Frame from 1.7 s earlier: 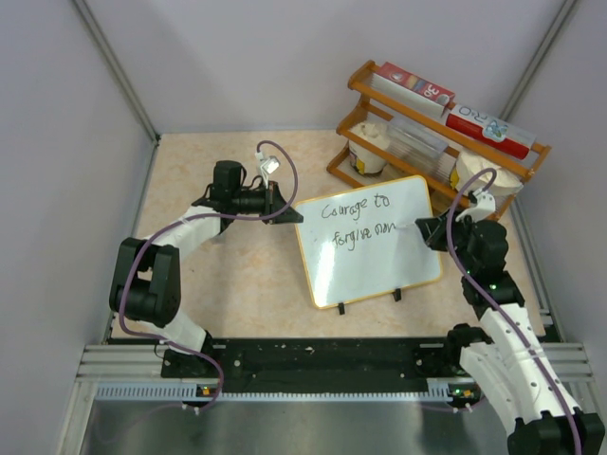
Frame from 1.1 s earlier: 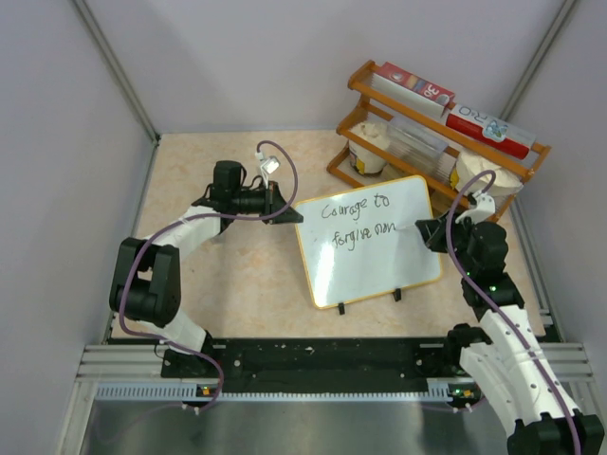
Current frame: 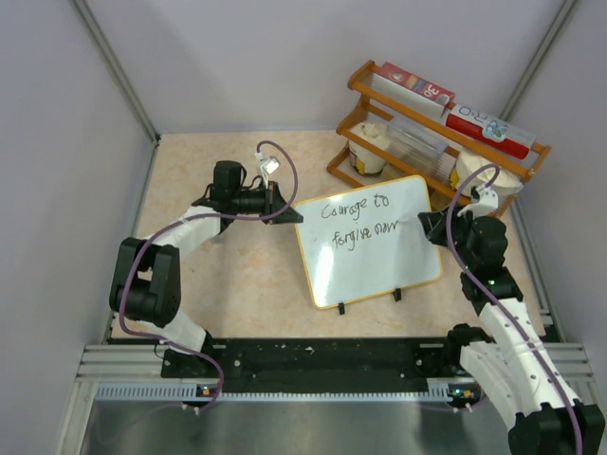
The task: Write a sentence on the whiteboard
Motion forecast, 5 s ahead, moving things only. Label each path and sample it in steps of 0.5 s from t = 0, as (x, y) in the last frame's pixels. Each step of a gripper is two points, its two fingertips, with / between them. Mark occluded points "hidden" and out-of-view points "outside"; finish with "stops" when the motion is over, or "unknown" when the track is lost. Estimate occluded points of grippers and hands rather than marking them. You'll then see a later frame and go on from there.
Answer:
white marker with black cap: (422, 217) (425, 210) (421, 214) (417, 217) (411, 224) (393, 263) (393, 294) (394, 312) stops
robot's left gripper: (302, 219)/(302, 219) (302, 219)/(302, 219) (301, 218)/(303, 219) (291, 212)/(305, 223) (272, 199)/(292, 211) (264, 187)/(286, 202) (260, 179)/(286, 195) (260, 177)/(286, 192) (261, 179)/(286, 191) (256, 187)/(283, 193) (238, 188)/(268, 190)
robot's right gripper: (422, 213)/(424, 214) (425, 207)/(427, 207) (421, 205)/(423, 205) (418, 210)/(419, 210) (410, 220)/(412, 221) (393, 256)/(394, 257) (390, 299)/(391, 300) (391, 305)/(397, 310) (390, 283)/(410, 298) (398, 235)/(423, 246) (412, 188)/(441, 198)

